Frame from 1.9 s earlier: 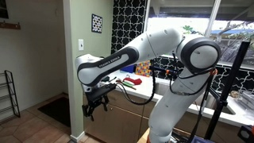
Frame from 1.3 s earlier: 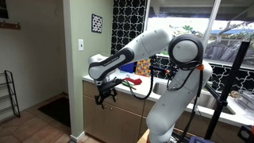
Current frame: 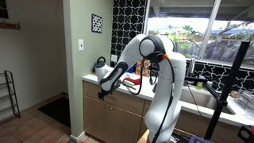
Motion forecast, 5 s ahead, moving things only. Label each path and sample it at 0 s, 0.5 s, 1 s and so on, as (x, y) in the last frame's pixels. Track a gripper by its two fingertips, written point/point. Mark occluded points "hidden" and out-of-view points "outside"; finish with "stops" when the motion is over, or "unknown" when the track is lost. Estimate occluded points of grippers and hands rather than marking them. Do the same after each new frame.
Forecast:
wooden cutlery drawer: (112, 98) (112, 98) (112, 98) (112, 98) (112, 98) (112, 98) (112, 98) (112, 98) (111, 99) (111, 99) (109, 102)
gripper: (111, 94)/(103, 100) (111, 94)/(104, 100) (115, 94)/(109, 100) (114, 95)/(109, 101) (112, 97)/(106, 102) (112, 98)/(106, 103) (111, 98)/(106, 103) (111, 99)/(106, 104) (110, 99)/(105, 105) (109, 100)/(103, 106) (105, 104)/(99, 110)

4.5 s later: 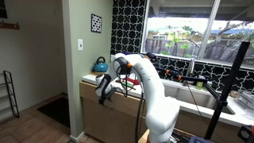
wooden cutlery drawer: (111, 99) (109, 102) (107, 104) (106, 105) (106, 105) (106, 105) (106, 105) (106, 105) (106, 105) (105, 106) (104, 107)
gripper: (109, 100)/(103, 106) (105, 103)/(99, 109) (101, 107)/(95, 114) (100, 108)/(93, 115) (100, 108)/(93, 115) (95, 103)/(89, 110) (94, 99)/(88, 107) (102, 93)/(96, 99) (107, 98)/(101, 104) (105, 100)/(100, 104) (104, 102)/(99, 105)

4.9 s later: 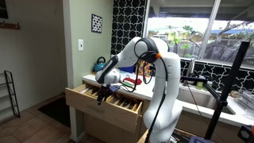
green and white utensil: (128, 83) (128, 83) (128, 83) (128, 83) (128, 83) (128, 83) (128, 83) (128, 83) (127, 82) (126, 81) (121, 83)
gripper: (105, 101)/(99, 105) (103, 103)/(98, 107) (104, 99)/(100, 103) (108, 85)/(103, 91) (118, 76)/(113, 81) (125, 78)/(119, 83) (128, 79)/(122, 84) (129, 80)/(123, 85) (128, 81)/(125, 84) (126, 79)/(125, 80) (120, 76)/(119, 77)

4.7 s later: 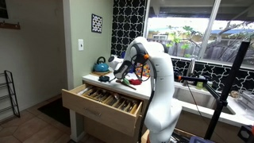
green and white utensil: (125, 81) (119, 84) (113, 87) (111, 90) (114, 93) (113, 95) (110, 96) (109, 97) (109, 97) (109, 98) (108, 96)
gripper: (125, 78)/(124, 79) (118, 77)/(117, 78) (113, 83)/(111, 83) (111, 87)/(110, 87) (115, 90)/(113, 90) (115, 92)/(113, 92) (113, 93)/(110, 93) (113, 94)/(109, 93) (113, 93)/(108, 92) (111, 95)/(108, 95) (108, 92)/(107, 92)

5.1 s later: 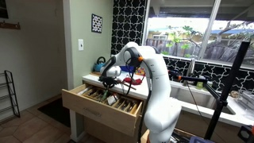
green and white utensil: (107, 95) (112, 94) (113, 95) (114, 97) stops
gripper: (108, 91)/(107, 90) (116, 88)/(115, 88) (116, 89)/(115, 89) (117, 92)/(116, 92) (117, 94)/(114, 94) (114, 90)/(105, 90) (110, 91)/(101, 93) (104, 94)/(96, 98) (100, 97)/(94, 103) (101, 98)/(98, 104) (103, 95)/(100, 102)

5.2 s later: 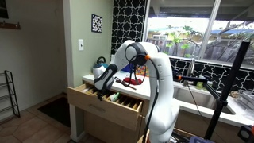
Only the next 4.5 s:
gripper: (105, 94)/(101, 100) (107, 92)/(103, 99) (107, 92)/(103, 98) (110, 86)/(104, 91) (117, 88)/(110, 91) (117, 94)/(111, 95) (114, 94)/(113, 95) (114, 95)/(114, 95) (116, 96)/(116, 96) (115, 96)/(115, 96)

